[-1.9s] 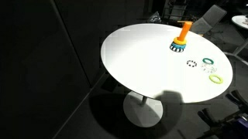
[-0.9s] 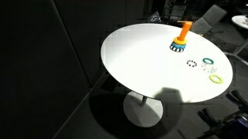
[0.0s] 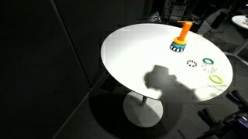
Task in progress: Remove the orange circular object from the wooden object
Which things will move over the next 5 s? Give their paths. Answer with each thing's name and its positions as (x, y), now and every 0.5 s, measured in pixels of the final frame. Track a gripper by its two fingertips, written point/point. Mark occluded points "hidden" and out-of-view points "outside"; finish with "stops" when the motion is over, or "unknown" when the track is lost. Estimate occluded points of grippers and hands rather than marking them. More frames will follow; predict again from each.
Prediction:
gripper: (213, 28)/(194, 32) (208, 24)/(189, 28) (212, 22)/(193, 25) (213, 20)/(195, 21) (209, 21)/(193, 20) (209, 21)/(193, 21) (209, 23)/(193, 23) (207, 27)/(192, 27) (200, 32)/(186, 32) (195, 36)/(182, 35) (193, 37)/(180, 37)

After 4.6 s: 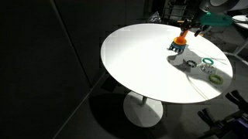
orange ring: (180, 41) (180, 41) (180, 41) (180, 41) (180, 41) (180, 41) (179, 40) (179, 40) (180, 37) (181, 34) (179, 37)
gripper: (194, 36)/(181, 36) (193, 38)/(180, 37) (190, 40)/(178, 40) (188, 41)/(176, 41) (187, 42)/(175, 42) (186, 42)/(175, 42) (184, 41)/(176, 41) (184, 41)/(176, 41) (186, 39)/(177, 39) (189, 32)/(180, 32) (191, 25)/(182, 25)

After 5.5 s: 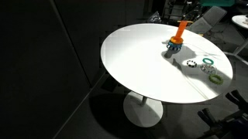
gripper: (193, 20)/(183, 20) (197, 22)/(183, 21) (197, 27)/(183, 26) (194, 33)/(181, 32) (190, 37)/(177, 36) (186, 38)/(173, 37) (183, 40)/(171, 39) (183, 41)/(170, 40) (184, 42)/(171, 41) (182, 41)/(172, 40) (182, 40)/(174, 39)

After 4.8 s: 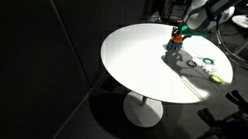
orange ring: (177, 39) (178, 37) (179, 34) (180, 33) (180, 33) (181, 31) (182, 30) (183, 28) stops
orange stacking post with blue and striped base: (177, 37) (178, 35) (179, 33) (180, 32) (180, 33) (180, 32) (181, 31) (181, 30) stops
gripper: (182, 40)/(173, 40) (182, 38)/(175, 37) (183, 34)/(176, 34) (184, 32)/(176, 31) (185, 35)/(177, 35) (186, 32)/(178, 32) (187, 31)/(179, 30) (187, 31)/(180, 30) (187, 29)/(180, 28) stops

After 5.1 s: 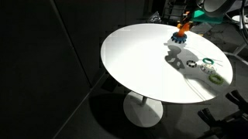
orange ring: (183, 27) (184, 26) (184, 25) (184, 24) (185, 22) (185, 20) (186, 19) (187, 20) (189, 23) (192, 26) (194, 28)
orange stacking post with blue and striped base: (182, 29) (182, 29) (182, 30) (180, 33) (179, 35) (176, 36) (175, 36) (176, 36) (178, 37) (180, 38) (181, 38)
gripper: (188, 29)/(181, 28) (188, 28)/(181, 28) (189, 27)/(182, 26) (190, 25)/(182, 24) (190, 24)/(183, 23) (190, 22)/(183, 20) (191, 20)/(183, 19) (191, 21)/(184, 20) (194, 24)/(187, 24) (198, 29)/(191, 29) (201, 32)/(194, 32)

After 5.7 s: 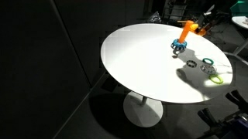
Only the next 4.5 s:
orange ring: (198, 30) (200, 37) (203, 47) (204, 56) (203, 63) (201, 71) (201, 71) stops
gripper: (204, 32)/(197, 32) (207, 38)/(199, 39) (210, 48)/(203, 49) (213, 57)/(204, 60) (213, 61)/(204, 64) (216, 60)/(203, 65) (218, 58)/(204, 62) (219, 50)/(204, 54) (225, 41)/(209, 44) (235, 26)/(218, 29)

